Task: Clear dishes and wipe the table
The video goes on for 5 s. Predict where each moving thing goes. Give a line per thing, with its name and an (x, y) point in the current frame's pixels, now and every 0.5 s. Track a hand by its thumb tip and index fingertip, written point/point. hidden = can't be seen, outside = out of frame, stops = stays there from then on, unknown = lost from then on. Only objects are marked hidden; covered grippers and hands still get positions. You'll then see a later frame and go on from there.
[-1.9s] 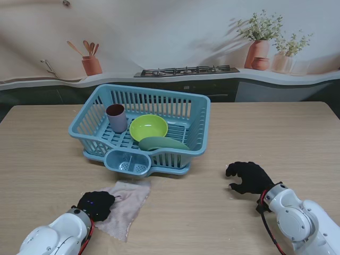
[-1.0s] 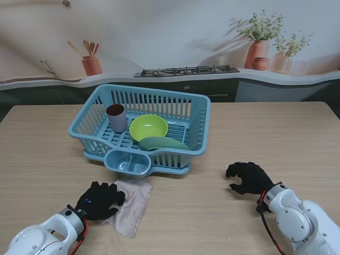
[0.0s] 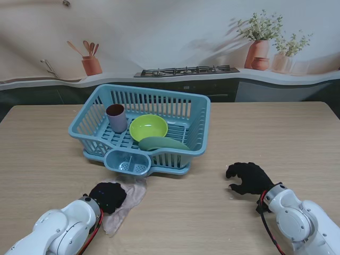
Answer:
pale pink cloth: (121, 203) (104, 200) (101, 198) (110, 199) (104, 198) (87, 197) (95, 197) (99, 196) (84, 196) (95, 195) (107, 195)
left black-gloved robot hand: (121, 203)/(125, 194) (94, 203)/(98, 194) (91, 200)/(96, 191) (114, 200)/(118, 190) (99, 199)/(104, 190) (77, 199)/(81, 190) (91, 199)/(95, 190) (99, 196)/(103, 187) (74, 197)/(78, 188) (92, 198)/(97, 189) (113, 199)/(117, 190)

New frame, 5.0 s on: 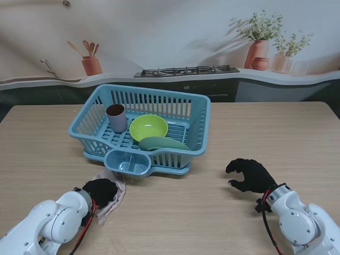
pale pink cloth: (107, 195) (92, 192) (79, 193) (95, 195) (110, 195) (88, 193) (72, 192) (70, 194) (69, 189) (68, 177) (68, 172)
left black-gloved robot hand: (113, 199)/(117, 190) (87, 196)/(91, 187) (68, 197)/(72, 187) (95, 200)/(99, 192) (115, 202)/(118, 194) (82, 197)/(86, 188) (60, 196)/(64, 187) (63, 201)/(66, 192) (64, 191)/(66, 182) (65, 174)/(67, 165) (65, 171)/(67, 161)

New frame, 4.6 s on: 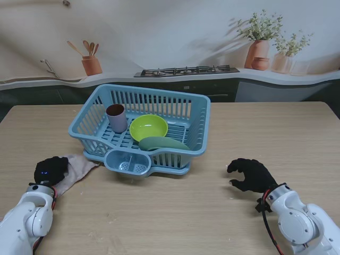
pale pink cloth: (68, 173) (69, 172) (70, 172) (71, 171) (71, 167) (63, 178) (63, 176) (65, 172) (57, 181) (55, 183) (63, 171)
left black-gloved robot hand: (65, 169)/(67, 160) (65, 171)/(67, 162) (66, 174)/(68, 165) (67, 175)/(68, 166) (69, 171)/(70, 162) (58, 189)/(60, 180) (57, 183)/(60, 175) (58, 178)/(62, 169) (50, 192)/(53, 183) (49, 192)/(51, 183) (59, 176)/(62, 167)

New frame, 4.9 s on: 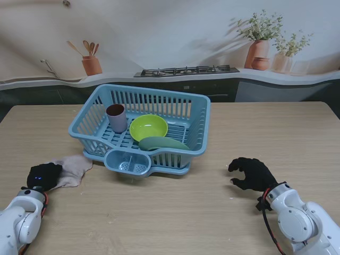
pale pink cloth: (63, 172) (64, 170) (53, 181) (49, 184) (53, 176) (57, 168) (58, 167) (58, 165) (57, 166) (51, 176) (45, 184)
left black-gloved robot hand: (58, 176)/(62, 167) (59, 176)/(63, 167) (48, 192)/(50, 183) (44, 196)/(46, 187) (49, 187)/(51, 177) (53, 177)/(56, 168) (54, 174)/(57, 165) (55, 170)/(58, 161) (55, 170)/(57, 161) (47, 188)/(49, 179) (41, 200)/(42, 191)

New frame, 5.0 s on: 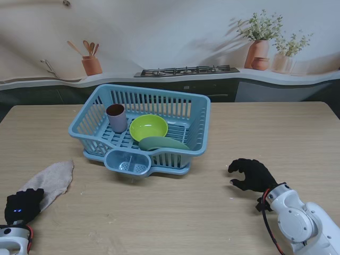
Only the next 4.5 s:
pale pink cloth: (45, 184) (53, 173) (54, 170) stops
left black-gloved robot hand: (41, 200)/(42, 191) (50, 177)/(52, 168) (52, 170)/(54, 156) (58, 173)/(59, 162) (63, 177)/(63, 168) (70, 181)/(69, 175) (78, 187)/(77, 181) (86, 189)/(86, 181) (88, 188)/(92, 177) (87, 187)/(92, 176)
right black-gloved robot hand: (231, 182)/(229, 172) (231, 181)/(229, 171) (232, 181)/(230, 171) (232, 181)/(230, 171) (232, 181)/(230, 171) (230, 182)/(228, 171) (226, 185)/(224, 173) (222, 186)/(219, 173) (218, 193)/(216, 176) (218, 196)/(216, 177)

